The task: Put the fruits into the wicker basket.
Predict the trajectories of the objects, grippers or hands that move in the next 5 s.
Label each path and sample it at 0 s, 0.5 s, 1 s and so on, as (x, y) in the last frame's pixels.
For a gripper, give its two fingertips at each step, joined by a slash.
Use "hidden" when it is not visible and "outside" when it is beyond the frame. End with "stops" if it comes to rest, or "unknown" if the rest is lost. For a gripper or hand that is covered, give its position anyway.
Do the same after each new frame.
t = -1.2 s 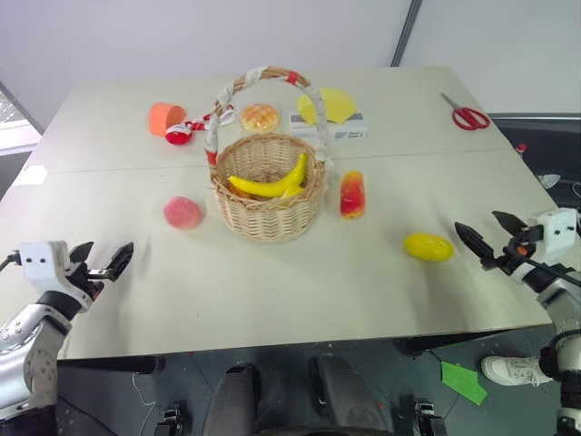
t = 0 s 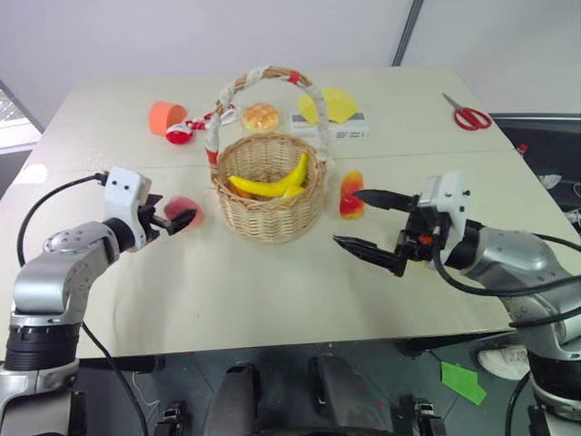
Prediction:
pink peach: (182, 213) (215, 196) (257, 174) (275, 165) (260, 170) stops
red-orange mango: (352, 194) (352, 194) (352, 194) (352, 194) (352, 194) (367, 187) (349, 168) (280, 158) (293, 163) (294, 166) (290, 167)
yellow lemon: hidden hidden hidden hidden (428, 247) (428, 247) (428, 247) (428, 247) (434, 251) (390, 216) (333, 172)
left gripper: (197, 210)/(163, 196) (234, 199)/(202, 184) (277, 183)/(247, 167) (294, 184)/(268, 158) (276, 205)/(254, 167) (259, 211)/(236, 174) (240, 206)/(214, 173) (238, 209)/(211, 179) (292, 228)/(270, 186) (286, 222)/(263, 181) (262, 208)/(236, 172)
right gripper: (332, 237)/(351, 193) (321, 238)/(340, 196) (318, 237)/(337, 197) (327, 213)/(352, 189) (340, 185)/(371, 181) (353, 192)/(380, 182) (341, 185)/(363, 163) (271, 174)/(294, 147) (355, 239)/(372, 200) (347, 224)/(364, 188) (309, 184)/(328, 155)

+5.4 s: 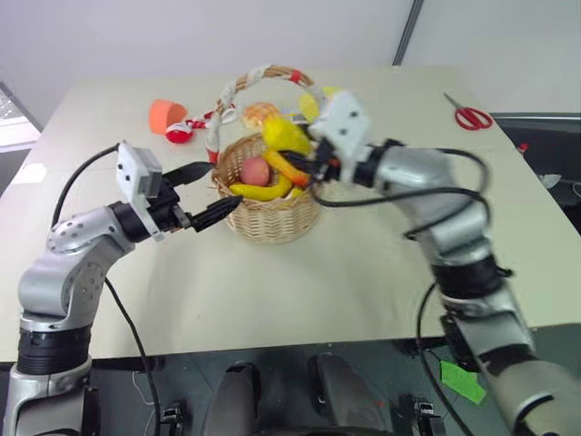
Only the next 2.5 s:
pink peach: (255, 172) (255, 172) (249, 173) (279, 168) (402, 138) (414, 145)
red-orange mango: (287, 168) (288, 167) (284, 167) (315, 164) (439, 144) (452, 154)
yellow lemon: (287, 137) (273, 163) (267, 180) (295, 175) (403, 147) (418, 154)
wicker basket: (269, 174) (269, 173) (265, 174) (298, 170) (420, 142) (433, 148)
yellow banana: (267, 191) (268, 192) (265, 194) (293, 189) (405, 160) (418, 166)
small orange fruit: hidden hidden (237, 192) (265, 185) (379, 151) (394, 154)
left gripper: (243, 197)/(215, 164) (249, 198)/(221, 167) (255, 195)/(227, 166) (260, 198)/(232, 166) (271, 193)/(243, 163) (274, 189)/(248, 161)
right gripper: (279, 152)/(299, 128) (290, 163)/(316, 140) (310, 160)/(337, 139) (344, 137)/(358, 134) (475, 130)/(485, 124) (480, 139)/(498, 141)

